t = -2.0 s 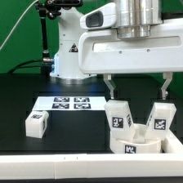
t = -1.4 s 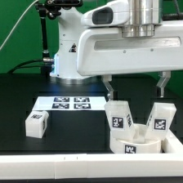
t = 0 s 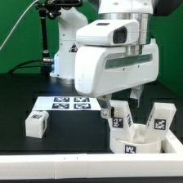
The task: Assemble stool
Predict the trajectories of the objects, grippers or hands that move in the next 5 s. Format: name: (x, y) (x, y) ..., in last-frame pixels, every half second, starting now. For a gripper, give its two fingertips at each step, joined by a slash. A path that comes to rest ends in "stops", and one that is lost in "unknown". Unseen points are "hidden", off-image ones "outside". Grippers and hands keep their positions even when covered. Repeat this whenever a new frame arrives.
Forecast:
round white stool seat: (136, 141) (134, 141) (132, 142) (132, 142) (133, 142) (135, 140) (135, 138) (135, 138) (134, 137) (134, 136) (133, 136)
white stool leg: (120, 122) (119, 121) (118, 121) (118, 121) (120, 122) (130, 121) (134, 121) (136, 122) (141, 122) (143, 123) (148, 122)
white stool leg: (160, 123) (158, 123) (156, 124) (155, 124) (156, 124) (158, 118) (157, 117) (157, 116) (154, 114) (149, 112) (142, 110)
gripper: (110, 116)/(131, 108) (115, 114)/(125, 110) (113, 114)/(127, 110) (111, 113)/(129, 112) (112, 112)/(131, 113) (121, 111)/(138, 114) (125, 110)/(137, 114) (131, 112)/(135, 116) (138, 111)/(137, 116) (143, 111)/(138, 116) (149, 111)/(141, 116)

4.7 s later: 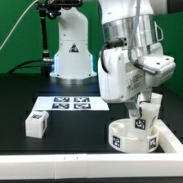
white stool leg: (144, 123) (150, 122) stops
white stool leg: (148, 111) (138, 109) stops
gripper: (145, 111)/(138, 116) (153, 110)/(144, 115) (156, 108)/(143, 117) (151, 93)/(147, 102) (148, 87)/(148, 96) (118, 91)/(128, 98) (101, 92)/(114, 99) (90, 96)/(120, 100) (83, 97)/(119, 98) (55, 105)/(91, 105) (25, 106)/(60, 107)

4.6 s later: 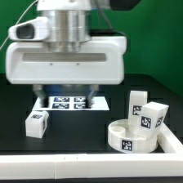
white stool leg: (37, 124) (37, 124) (37, 124) (37, 124) (37, 124) (37, 124) (37, 124) (37, 124) (37, 124) (43, 113) (61, 97)
gripper: (46, 107)/(81, 107) (25, 106)/(61, 107) (15, 113)/(49, 115) (12, 118)/(44, 119) (20, 118)/(51, 118) (16, 116)/(46, 119) (17, 118)/(46, 121) (19, 126)/(48, 129) (26, 128)/(40, 130) (28, 123)/(43, 124) (60, 95)/(76, 98)

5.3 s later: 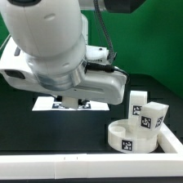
white stool leg: (71, 98) (75, 97) (86, 101) (98, 105) (109, 107) (119, 106) (119, 107) (120, 106) (121, 104) (121, 105) (121, 106)
gripper: (63, 99)/(79, 101) (68, 99)/(85, 101) (77, 97)/(95, 98) (87, 97)/(107, 98) (96, 96)/(116, 97) (112, 94)/(131, 96) (111, 95)/(130, 96) (119, 88)/(137, 90) (115, 90)/(133, 92) (117, 91)/(133, 92) (117, 93)/(134, 94)

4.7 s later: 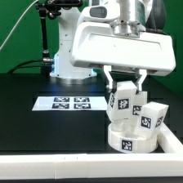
white stool leg: (121, 105) (121, 107) (121, 110) (122, 112) stops
gripper: (116, 91)/(133, 93) (115, 94)/(132, 95) (115, 97)/(132, 98) (117, 100)/(133, 102) (115, 101)/(133, 103) (106, 87)/(140, 89) (85, 75)/(121, 76) (89, 77)/(125, 76) (98, 84)/(131, 81) (108, 87)/(133, 81) (112, 88)/(126, 81)

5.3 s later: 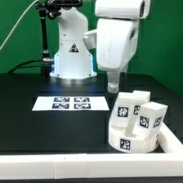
white stool leg: (122, 112) (122, 112) (122, 113) (122, 113) (121, 113) (121, 114) (120, 114) (119, 114) (118, 114) (118, 113) (115, 114)
gripper: (115, 90)/(119, 82) (119, 100)/(117, 90) (119, 102)/(118, 94) (117, 101)/(118, 95) (114, 100)/(120, 96) (111, 99)/(124, 97) (112, 98)/(130, 99) (114, 97)/(131, 100) (116, 97)/(130, 101) (120, 98)/(129, 102) (123, 98)/(127, 102)

